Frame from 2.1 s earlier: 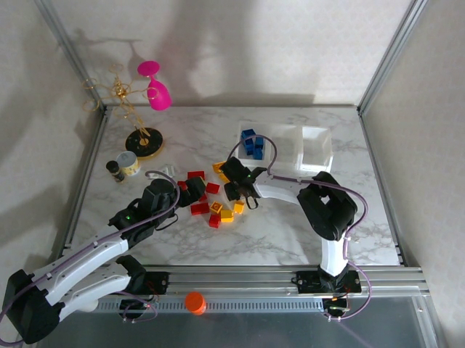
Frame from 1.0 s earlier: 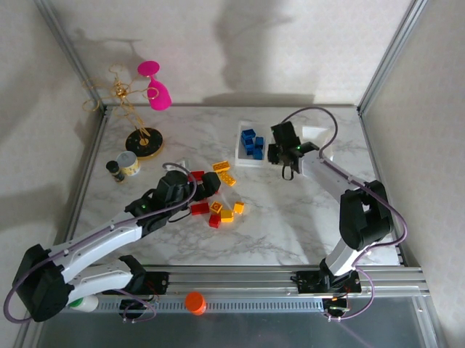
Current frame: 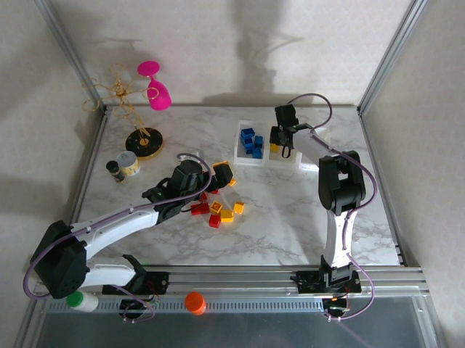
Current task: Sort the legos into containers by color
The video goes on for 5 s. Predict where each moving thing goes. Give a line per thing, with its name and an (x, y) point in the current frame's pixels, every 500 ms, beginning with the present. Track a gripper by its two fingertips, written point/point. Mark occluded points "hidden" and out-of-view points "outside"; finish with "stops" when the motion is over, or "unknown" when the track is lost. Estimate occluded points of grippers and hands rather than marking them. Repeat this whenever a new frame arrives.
long yellow lego brick: (227, 178) (227, 178) (227, 178) hidden hidden hidden hidden hidden hidden (287, 153) hidden
robot's left gripper: (207, 176)/(228, 169) (203, 174)/(224, 167) (188, 186)/(209, 178) (181, 191)/(201, 182) (180, 191)/(200, 181) (180, 191)/(201, 181) (181, 191)/(202, 181) (194, 183)/(215, 174) (201, 178)/(222, 170) (201, 178)/(223, 170) (196, 173)/(217, 165)
robot's right gripper: (276, 137)/(287, 138) (265, 143)/(277, 144) (231, 179)/(246, 175) (224, 184)/(237, 178) (225, 184)/(235, 179) (225, 184)/(231, 180) (240, 188)/(247, 186) (278, 161)/(285, 161) (276, 145)/(284, 146) (276, 143)/(286, 144) (261, 141)/(273, 141)

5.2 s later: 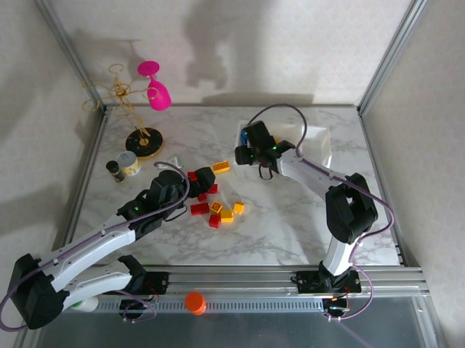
long yellow lego brick: (221, 167) hidden hidden hidden hidden hidden hidden hidden (277, 155) hidden (277, 155)
robot's left gripper: (189, 178)/(210, 170) (175, 185)/(196, 176) (168, 187)/(190, 177) (168, 187)/(190, 177) (169, 188)/(190, 177) (175, 186)/(196, 177) (198, 182)/(220, 176) (206, 180)/(228, 174) (206, 178)/(228, 173) (195, 182)/(217, 175) (182, 193)/(204, 185)
robot's right gripper: (240, 155)/(254, 153) (215, 172)/(231, 173) (209, 166)/(227, 169) (212, 164)/(224, 166) (213, 168)/(220, 168) (231, 159)/(239, 159) (280, 148)/(287, 150) (277, 147)/(285, 149) (276, 141)/(286, 144) (253, 163)/(266, 164) (233, 196)/(251, 198)

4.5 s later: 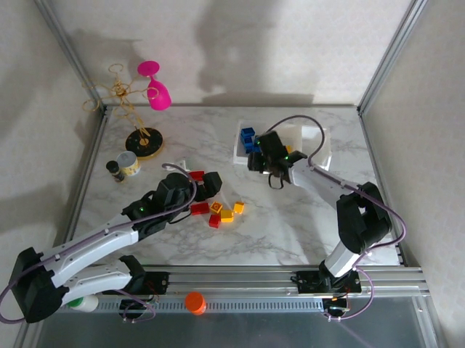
small yellow lego brick: (238, 207) (238, 207) hidden hidden hidden hidden hidden (280, 149) stops
robot's left gripper: (195, 181)/(217, 175) (182, 193)/(204, 185) (180, 194)/(201, 186) (180, 195)/(202, 186) (187, 190)/(209, 182) (202, 179)/(224, 172) (203, 177)/(225, 170) (197, 173)/(219, 165) (181, 189)/(202, 180) (174, 197)/(194, 187) (172, 198)/(192, 188)
robot's right gripper: (253, 162)/(267, 163) (233, 196)/(251, 198) (234, 205)/(248, 207) (238, 205)/(245, 206) (260, 177)/(267, 179) (282, 144)/(289, 146) (278, 140)/(288, 142) (269, 131)/(283, 134) (237, 182)/(254, 181) (225, 213)/(242, 210) (221, 222)/(238, 218)

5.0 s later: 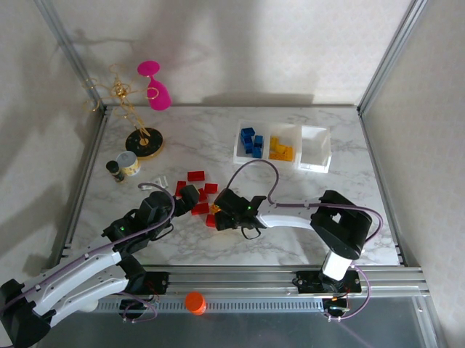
robot's left gripper: (172, 198)/(192, 188) (171, 198)/(192, 187) (176, 196)/(197, 186) (193, 184)/(215, 175) (199, 181)/(221, 173) (195, 177)/(216, 169) (174, 190)/(195, 180) (161, 199)/(181, 188) (159, 200)/(179, 188) (160, 200)/(180, 188) (170, 195)/(191, 184)
robot's right gripper: (221, 222)/(238, 218) (221, 215)/(232, 213) (238, 191)/(248, 191) (280, 142)/(290, 146) (278, 131)/(292, 135) (265, 133)/(282, 136) (223, 189)/(243, 188) (206, 207)/(227, 205) (209, 207)/(225, 206) (214, 205)/(224, 204) (244, 172)/(253, 173)

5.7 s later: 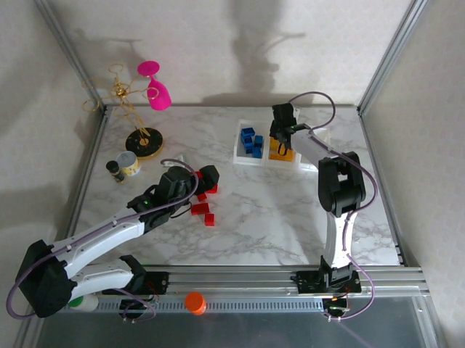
red lego brick: (211, 189) hidden hidden hidden hidden hidden hidden hidden hidden (313, 149) (315, 149)
robot's left gripper: (192, 178)/(213, 169) (192, 176)/(214, 168) (178, 182)/(199, 173) (161, 195)/(181, 184) (158, 198)/(178, 186) (159, 199)/(179, 187) (163, 198)/(184, 186) (187, 185)/(208, 177) (208, 176)/(230, 170) (208, 174)/(230, 168) (189, 183)/(210, 176)
robot's right gripper: (278, 129)/(287, 132) (275, 127)/(290, 130) (238, 154)/(256, 155) (207, 189)/(227, 186) (201, 182)/(219, 181) (210, 186)/(222, 186) (223, 180)/(234, 180) (293, 147)/(304, 153) (312, 140)/(323, 146) (299, 134)/(314, 141) (252, 162)/(271, 164)

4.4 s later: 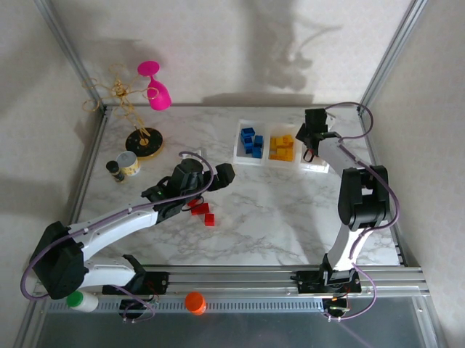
small red lego brick: (209, 220) (209, 220) (209, 220) (209, 220) hidden hidden hidden hidden hidden (318, 145) (318, 145)
robot's left gripper: (209, 174)/(231, 168) (194, 179)/(216, 172) (170, 194)/(191, 184) (161, 199)/(181, 187) (161, 199)/(181, 187) (168, 198)/(189, 186) (193, 191)/(213, 182) (210, 180)/(231, 174) (211, 176)/(233, 171) (196, 176)/(218, 169) (166, 193)/(187, 182)
robot's right gripper: (305, 133)/(320, 141) (260, 154)/(279, 157) (216, 197)/(236, 194) (203, 216)/(219, 213) (205, 216)/(214, 215) (218, 209)/(225, 209) (277, 163)/(284, 165) (313, 136)/(319, 140) (307, 130)/(319, 136) (264, 141)/(281, 145) (210, 198)/(228, 190)

